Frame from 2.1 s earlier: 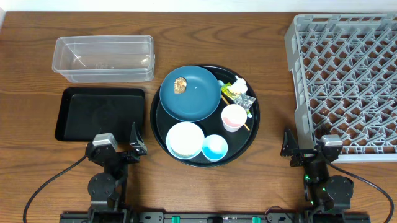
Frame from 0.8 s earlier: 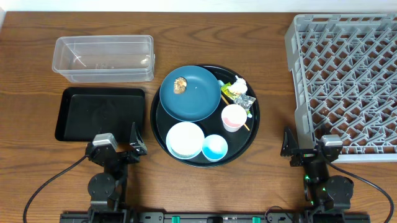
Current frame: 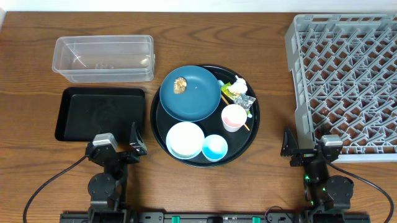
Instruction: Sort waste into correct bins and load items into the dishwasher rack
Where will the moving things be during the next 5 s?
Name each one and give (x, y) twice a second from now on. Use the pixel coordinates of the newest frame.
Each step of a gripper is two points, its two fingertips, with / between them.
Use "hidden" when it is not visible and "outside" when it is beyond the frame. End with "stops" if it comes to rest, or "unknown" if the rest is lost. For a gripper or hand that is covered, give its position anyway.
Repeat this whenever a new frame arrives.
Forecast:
left gripper: (97, 123)/(134, 123) (138, 129)/(164, 136) (126, 142)/(158, 147) (127, 141)/(155, 148) (141, 134)/(158, 143) (156, 119)/(165, 130) (171, 92)/(179, 101) (177, 87)/(181, 96) (176, 88)/(180, 95) (174, 91)/(178, 97) (172, 93)/(175, 98)

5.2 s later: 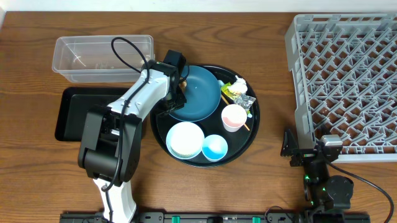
large blue plate: (190, 93) (193, 93) (194, 91) (171, 87) (105, 90) (73, 103) (65, 104) (57, 104) (56, 103) (61, 102) (67, 101)
brown food scrap: (180, 85) (183, 84) (191, 80) (187, 88) (121, 92) (96, 108) hidden hidden hidden hidden (135, 104)
left gripper: (171, 94)/(174, 99) (172, 94)/(174, 98) (171, 92)/(172, 96) (146, 93)/(148, 97) (78, 94)/(79, 98) (47, 100)/(48, 104) (44, 101)/(46, 105) (41, 102)/(43, 106) (43, 102)/(44, 106) (47, 101)/(48, 105) (51, 100)/(52, 105)

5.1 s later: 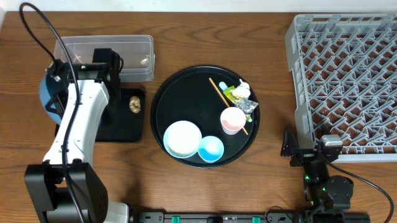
large blue plate: (68, 101) (102, 97) (137, 94) (157, 95) (168, 99) (178, 103) (181, 106) (182, 107) (185, 109) (197, 113) (209, 117)
left gripper: (51, 100)/(53, 105) (80, 105)/(81, 109) (108, 110)/(110, 114) (125, 113)/(127, 116) (134, 114)/(136, 117) (144, 115)/(146, 119) (148, 115)/(150, 119) (149, 116)/(151, 120) (152, 118)/(154, 121) (162, 119)/(164, 123) (172, 121)/(173, 125)
right gripper: (287, 128)/(324, 127) (287, 128)/(324, 127) (287, 128)/(324, 127) (281, 133)/(314, 129) (270, 141)/(297, 133) (260, 149)/(280, 136) (256, 161)/(268, 140) (267, 147)/(275, 129) (283, 113)/(292, 108) (265, 113)/(272, 108) (248, 113)/(253, 109)

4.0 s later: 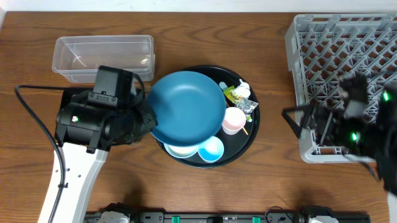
large blue plate: (185, 109) (197, 113) (209, 117) (215, 119) (216, 118) (216, 113) (230, 104) (257, 94) (305, 72) (379, 41) hidden
left gripper: (152, 118)/(154, 121) (162, 119)/(164, 123) (172, 121)/(173, 125) (177, 121)/(179, 125) (179, 120)/(181, 124) (181, 113)/(185, 123) (185, 104)/(190, 116) (178, 89)/(185, 104) (156, 89)/(168, 110) (145, 101)/(158, 123) (145, 103)/(157, 125)
right gripper: (283, 113)/(292, 108) (265, 113)/(272, 108) (248, 113)/(253, 109) (243, 113)/(246, 110) (247, 114)/(249, 111) (248, 113)/(250, 110) (264, 103)/(265, 101) (287, 97)/(289, 94) (329, 83)/(330, 80) outside outside

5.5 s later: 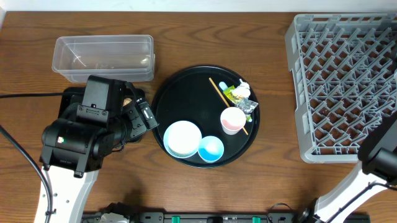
right gripper: outside outside outside outside (386, 21)/(378, 15) (368, 20)/(360, 15) (350, 19)/(342, 15) (305, 39)/(306, 35) (261, 59)/(270, 55) (313, 72)/(323, 57) (323, 74)/(334, 57)

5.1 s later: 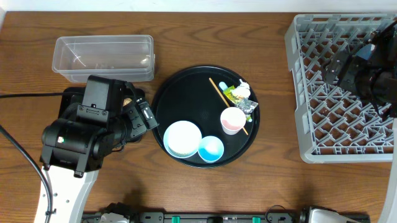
left gripper: (145, 103)/(157, 125) (148, 120)/(157, 142) (176, 136)/(177, 158) (179, 139)/(180, 159) (183, 140)/(183, 159) (186, 140)/(187, 157) (188, 140)/(191, 155) (191, 141)/(195, 153) (194, 141)/(199, 152) (195, 142)/(198, 151) (194, 141)/(197, 149)

